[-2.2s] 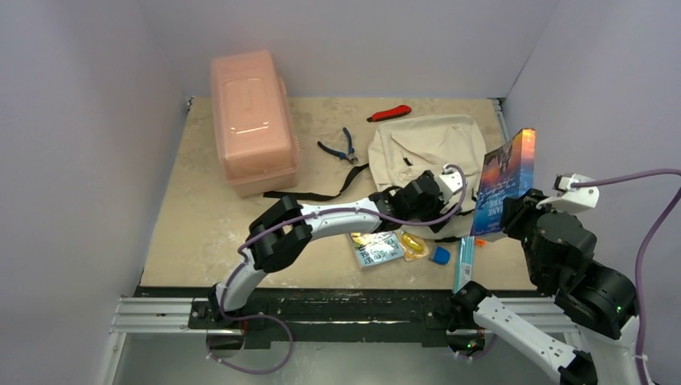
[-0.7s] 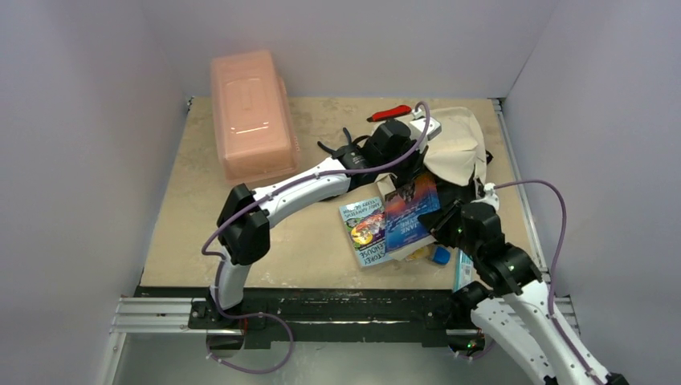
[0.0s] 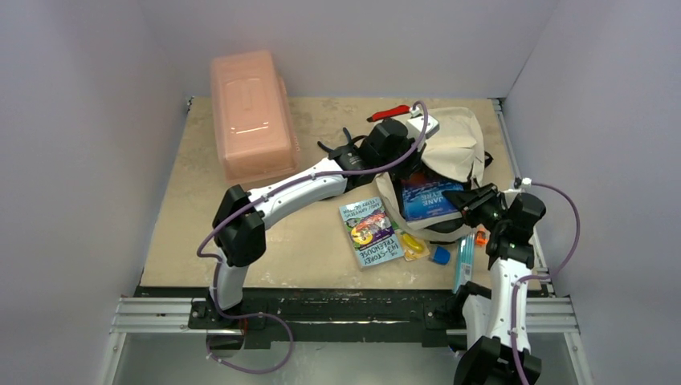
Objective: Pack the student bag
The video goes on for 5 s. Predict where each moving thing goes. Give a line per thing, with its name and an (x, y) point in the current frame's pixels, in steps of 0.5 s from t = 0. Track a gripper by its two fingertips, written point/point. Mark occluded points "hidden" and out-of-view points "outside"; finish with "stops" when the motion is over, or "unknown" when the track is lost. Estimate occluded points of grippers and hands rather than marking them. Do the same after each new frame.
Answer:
dark blue and orange book: (430, 195) (429, 182) (430, 175) (431, 175) (430, 172) hidden hidden hidden hidden hidden hidden
robot's left gripper: (422, 166)/(422, 166) (425, 161)/(425, 161) (427, 165)/(427, 165) (429, 166)/(429, 166) (429, 171)/(429, 171) (430, 172)/(430, 172) (432, 171)/(432, 171) (423, 168)/(439, 176) (356, 181)/(380, 187) (328, 241)/(350, 234) (347, 244)/(360, 234)
robot's right gripper: (445, 192)/(446, 196) (449, 184)/(450, 188) (443, 169)/(450, 184) (448, 183)/(464, 197) (429, 202)/(436, 206) (433, 191)/(435, 192) (429, 166)/(438, 172) (436, 191)/(452, 201) (414, 190)/(436, 193) (358, 228)/(374, 224) (379, 226)/(392, 226)

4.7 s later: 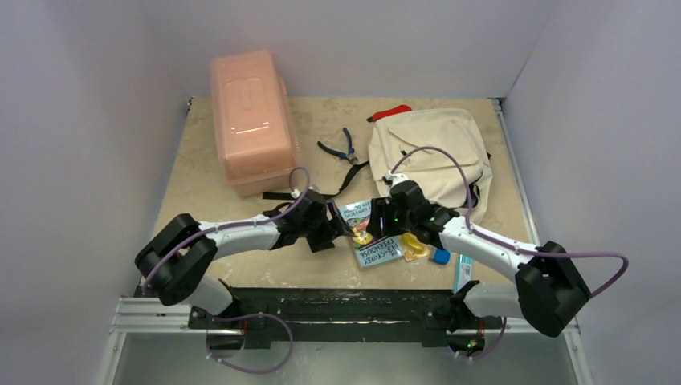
light blue Treehouse book: (371, 232) (370, 231) (368, 230) (364, 233) (352, 225) (353, 219) (350, 210) (339, 224) (334, 239) stops
robot's left gripper: (336, 246)/(353, 235) (351, 245)/(361, 237) (351, 241)/(358, 236) (347, 243)/(350, 241) (340, 228)/(342, 226) (335, 224)/(337, 223) (326, 228)/(337, 221) (309, 180)/(324, 192) (323, 197)/(335, 216) (332, 232)/(333, 235) (325, 224)/(325, 227)
robot's right gripper: (368, 228)/(383, 226) (379, 226)/(389, 226) (374, 224)/(382, 224) (371, 226)/(382, 226) (357, 220)/(378, 222) (358, 226)/(369, 234) (364, 208)/(366, 209) (366, 200)/(368, 197) (356, 241)/(356, 237) (357, 245)/(356, 241) (360, 260)/(354, 243)

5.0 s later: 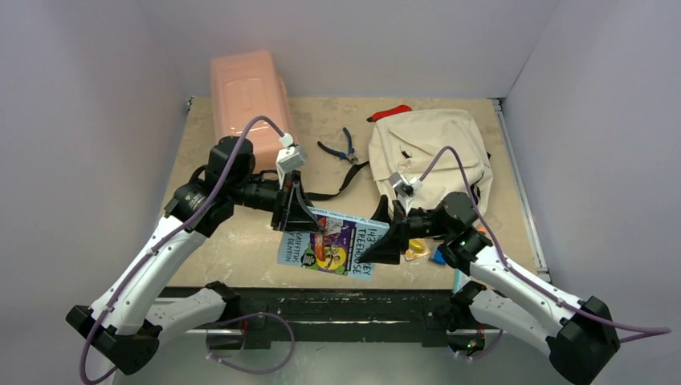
light blue Treehouse book: (333, 242) (331, 247) (372, 196) (474, 178) (522, 186) (506, 194) (461, 211) (423, 211) (421, 200) (426, 182) (428, 171)
robot's left gripper: (325, 225)/(325, 228) (327, 229)/(327, 232) (299, 171)/(319, 179) (382, 190)/(399, 208) (427, 195)/(443, 215) (436, 199)/(437, 200) (424, 172)/(424, 172) (423, 160)/(423, 160) stops
robot's right gripper: (360, 260)/(354, 243) (360, 257)/(356, 247) (370, 214)/(372, 212) (491, 191)/(495, 193) (514, 204)/(519, 207) (496, 212)/(500, 213) (457, 221)/(461, 223) (422, 227)/(426, 229) (427, 205)/(429, 208) (430, 190)/(431, 192) (431, 158)/(437, 169)

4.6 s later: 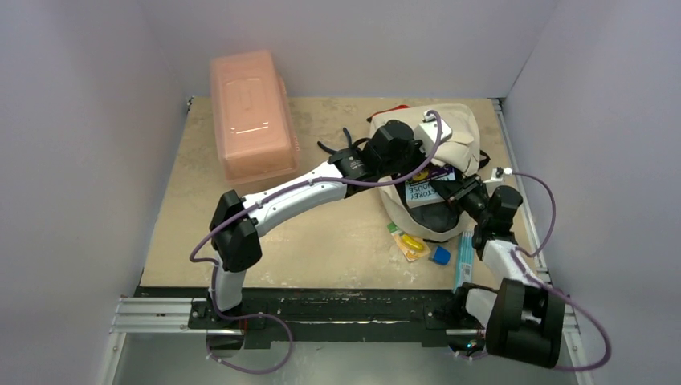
light blue Treehouse book: (428, 177) (428, 169) (429, 162) (430, 156) hidden hidden hidden hidden hidden hidden hidden
robot's right gripper: (432, 182)/(433, 185) (432, 160)/(443, 174) (439, 180)/(447, 187) (442, 162)/(452, 172) (429, 182)/(430, 183) (425, 159)/(425, 159) (426, 184)/(428, 185) (423, 185)/(436, 194) (423, 206)/(430, 211) (424, 178)/(424, 178) (428, 180)/(430, 182)

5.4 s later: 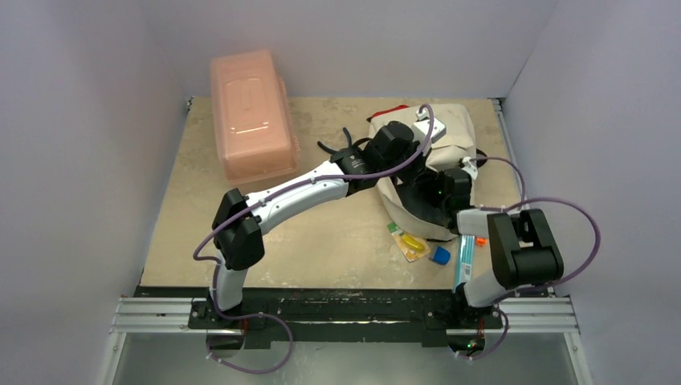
robot's left gripper: (427, 170)/(427, 170) (424, 168)/(424, 168) (414, 166)/(414, 166) (418, 178)/(418, 178) (419, 170)/(419, 170) (420, 167)/(420, 167) (420, 167)/(420, 167) (420, 166)/(420, 166) (420, 165)/(420, 165) (411, 162)/(411, 162) (408, 161)/(408, 161)
robot's right gripper: (422, 187)/(422, 187) (412, 176)/(420, 183) (448, 178)/(468, 195) (462, 182)/(469, 190) (451, 186)/(455, 189) (453, 179)/(459, 184) (451, 179)/(454, 182) (449, 179)/(455, 186) (451, 175)/(456, 182) (468, 170)/(468, 170) (453, 187)/(469, 197)

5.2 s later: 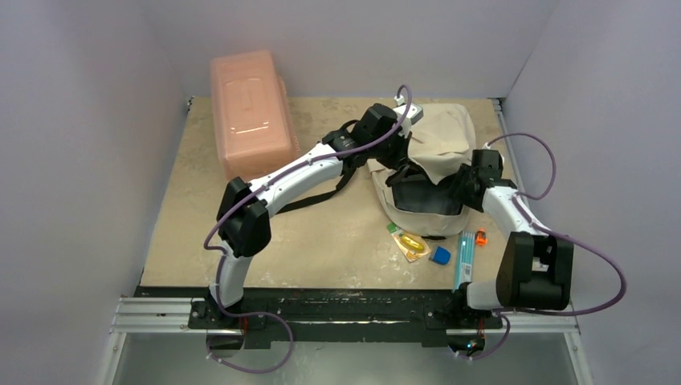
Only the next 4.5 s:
beige backpack: (425, 169) (424, 169) (424, 169) (424, 169) (419, 168) (413, 169) stops
robot's left gripper: (408, 161)/(408, 161) (404, 164)/(405, 164) (398, 164)/(398, 164) (395, 159)/(395, 159) (384, 155)/(392, 158) (390, 139)/(400, 144) (436, 185)/(442, 188) (427, 188)/(436, 191) (438, 184)/(446, 186) (443, 187)/(448, 188)
robot's right gripper: (452, 195)/(469, 203) (467, 183)/(467, 183) (454, 188)/(468, 195) (451, 189)/(464, 192) (451, 182)/(451, 182) (442, 191)/(442, 191) (435, 192)/(435, 192) stops

